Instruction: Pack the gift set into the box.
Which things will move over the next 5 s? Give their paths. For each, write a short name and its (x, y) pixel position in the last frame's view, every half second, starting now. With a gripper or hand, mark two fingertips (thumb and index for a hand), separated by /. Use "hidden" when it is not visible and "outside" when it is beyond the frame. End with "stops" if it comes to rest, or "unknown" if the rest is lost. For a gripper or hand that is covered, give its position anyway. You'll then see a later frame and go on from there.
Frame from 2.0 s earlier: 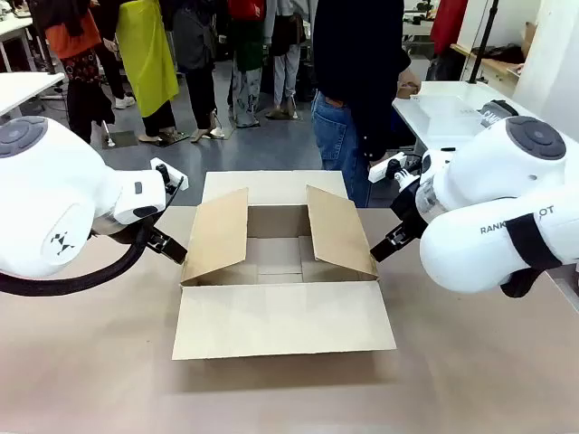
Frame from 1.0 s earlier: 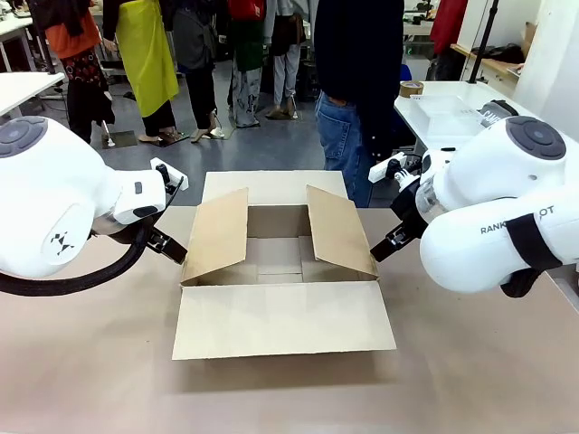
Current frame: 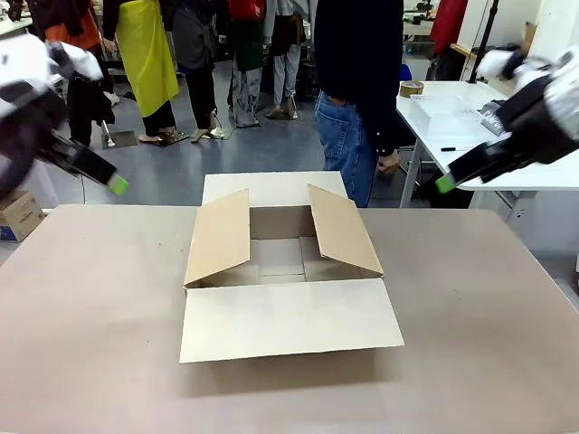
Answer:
hand on the left: (397, 165)/(392, 173) (403, 156)/(395, 163) (472, 128)/(481, 134) (470, 145)/(480, 146) (462, 132)/(471, 134) (453, 119)/(461, 121) outside outside (509, 91)/(520, 90) outside outside
robot's left gripper: (121, 191)/(85, 173) (107, 170)/(72, 155) outside outside outside (150, 220)/(123, 227) (151, 215)/(124, 223) (233, 197)/(186, 195) (272, 199)/(226, 195) (268, 210)/(220, 214) (269, 236)/(221, 241)
robot's right gripper: (477, 181)/(439, 187) (519, 166)/(479, 164) outside outside outside (442, 209)/(404, 201) (432, 210)/(394, 205) stops

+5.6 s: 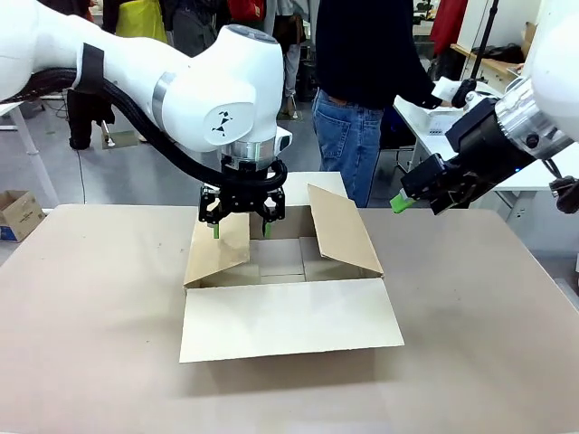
grey zippered pouch: hidden hidden hidden (474, 83) (459, 98) (448, 110) (448, 110) hidden hidden hidden hidden
hand on the left: outside outside outside (495, 61)/(503, 58) outside outside outside outside outside outside (464, 105)/(471, 108)
robot's left gripper: (266, 235)/(219, 235) (255, 235)/(208, 232) (240, 225)/(193, 217) (207, 213)/(157, 209) (160, 222)/(106, 226) (148, 229)/(99, 241) stops
robot's right gripper: (433, 211)/(395, 207) (433, 211)/(395, 207) (433, 211)/(395, 207) (433, 211)/(395, 206) (433, 211)/(395, 206) (433, 211)/(395, 206) (433, 211)/(395, 206) (360, 211)/(312, 222) (355, 205)/(304, 221) (334, 224)/(287, 224) (346, 230)/(299, 228)

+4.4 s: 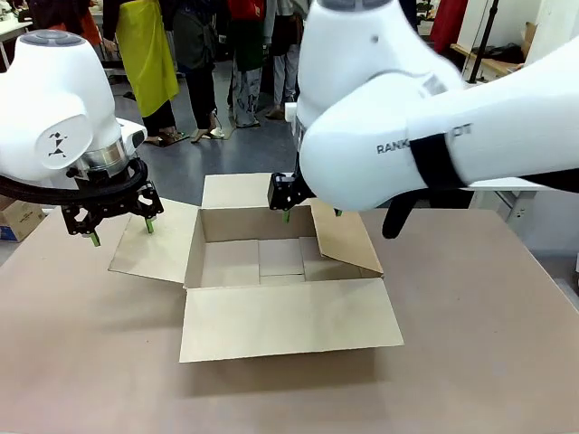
white plastic basket: hidden hidden (446, 106) (441, 74) (422, 90) (402, 101) (381, 109) (360, 117) (338, 117) (300, 134) (284, 205)
grey zippered pouch: hidden hidden (447, 99) (438, 66) (423, 83) (404, 94) (383, 101) (361, 108) (345, 110) (311, 126) (295, 196)
small white box: hidden hidden hidden (450, 71) hidden hidden hidden (322, 110) (303, 109) (261, 124) (240, 198)
hand on the left: outside (464, 105)/(471, 108) outside (455, 71)/(455, 80) outside outside outside (305, 98)/(307, 119) (287, 93)/(280, 108) (245, 104)/(231, 117) (225, 175)/(205, 192)
hand on the right: outside outside outside (422, 52)/(432, 53) (424, 66)/(432, 72) (419, 78)/(427, 85) (409, 88)/(417, 95) (399, 99)/(407, 105) (390, 102)/(398, 112) (364, 118)/(374, 131) (345, 180)/(361, 196)
robot's right gripper: (335, 215)/(287, 218) (345, 228)/(299, 227) (346, 228)/(299, 230) (345, 234)/(300, 236) (363, 225)/(319, 229) (394, 201)/(347, 205) (437, 209)/(390, 202) (443, 241)/(403, 221) (443, 233)/(401, 216) stops

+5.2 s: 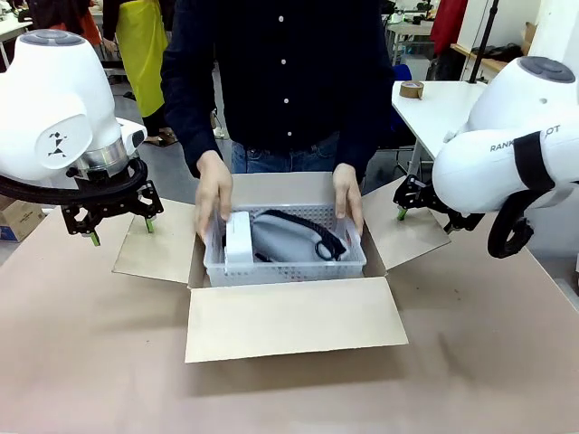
grey zippered pouch: (296, 238) (295, 244) (295, 250) (295, 253) (295, 253) (295, 253) (295, 253) (295, 253) (295, 253) (295, 253) hidden
small white box: (239, 242) (239, 248) (239, 253) (239, 257) (239, 257) (239, 257) (239, 257) hidden hidden hidden hidden
black-capped pen: (268, 261) (268, 267) (268, 272) (269, 276) (269, 276) (269, 276) (269, 276) (269, 276) (269, 276) (269, 276) hidden
hand on the left: (225, 218)/(203, 238) outside outside outside outside outside (193, 196)/(172, 206) (193, 217)/(191, 231) (186, 254)/(208, 276) (182, 270)/(191, 302) (229, 236)/(199, 261)
hand on the right: (340, 216)/(360, 233) (343, 207)/(357, 221) (346, 197)/(355, 209) (349, 193)/(354, 202) (351, 194)/(356, 203) (353, 187)/(358, 202) (359, 169)/(364, 200) (357, 183)/(363, 207) (347, 210)/(356, 214) (326, 209)/(340, 207) (316, 222)/(338, 223)
robot's left gripper: (148, 230)/(97, 242) (148, 230)/(97, 242) (148, 230)/(97, 242) (146, 216)/(96, 232) (3, 156)/outside outside/(1, 220) outside stops
robot's right gripper: (444, 234)/(402, 216) (444, 234)/(402, 216) (444, 234)/(402, 216) (445, 225)/(405, 204) (571, 224)/(564, 171) (577, 237)/(573, 183) outside/(577, 179) stops

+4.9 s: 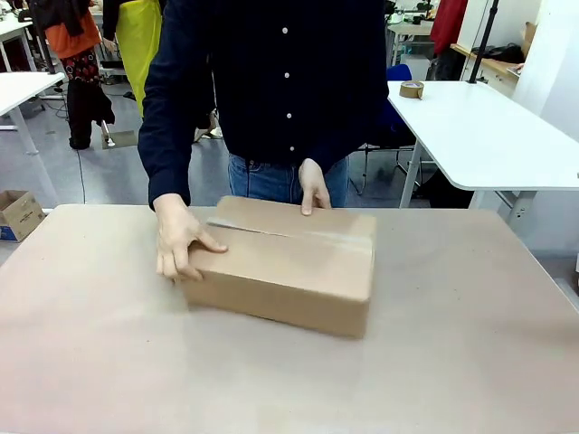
hand on the left: (225, 249)/(199, 278) (245, 212)/(212, 230) (253, 204)/(221, 222) (253, 204)/(221, 223) (253, 204)/(221, 223) (253, 204)/(221, 223) (253, 204)/(221, 223) (253, 205)/(221, 223) (253, 205)/(221, 223) (262, 201)/(235, 218) (308, 183)/(305, 193)
hand on the right: (307, 213)/(327, 214) (325, 235)/(349, 250) (323, 218)/(344, 240) (322, 204)/(341, 225) (322, 204)/(341, 225) (322, 204)/(341, 225) (323, 204)/(342, 225) (323, 205)/(342, 225) (322, 206)/(342, 225) (320, 201)/(337, 218) (312, 174)/(314, 183)
robot's left gripper: outside outside (50, 163)/(61, 198) (129, 217)/(148, 222) (183, 215)/(192, 198) (197, 231)/(214, 205) (230, 246)/(235, 220) (244, 248)/(248, 220) (244, 262)/(249, 231) stops
robot's right gripper: outside/(577, 179) outside/(577, 179) (479, 217)/(469, 178) (411, 225)/(400, 203) (347, 215)/(340, 213) (315, 207)/(310, 215) (299, 213)/(303, 241) (298, 233)/(302, 261) (303, 230)/(305, 256) stops

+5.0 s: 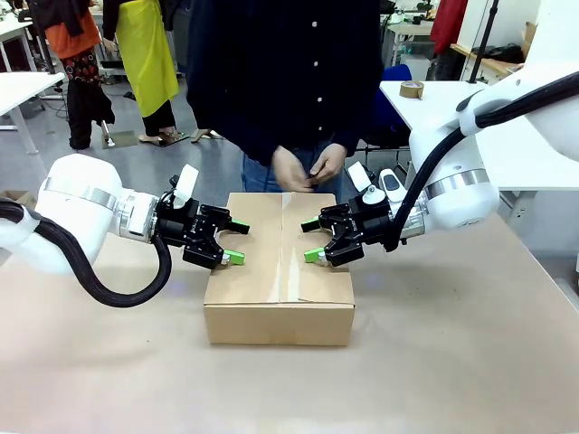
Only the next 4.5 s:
brown tape roll: (412, 89) (412, 89) (409, 86) (380, 83) (333, 100) (312, 114) (314, 127) (296, 153) (290, 162) (287, 163)
hand on the left: (308, 183)/(305, 193) (341, 172)/(334, 182) (368, 132)/(361, 142) (374, 90)/(376, 100) (328, 95)/(333, 105) (303, 93)/(303, 105) (295, 54)/(298, 72) (286, 261)/(280, 271) (286, 319)/(277, 328) (291, 322)/(283, 332)
hand on the right: (312, 174)/(314, 183) (383, 125)/(390, 131) (402, 85)/(415, 87) (384, 81)/(391, 103) (344, 92)/(350, 119) (316, 96)/(320, 117) (319, 98)/(324, 124) (291, 144)/(305, 159) (283, 159)/(300, 171) (281, 162)/(298, 173)

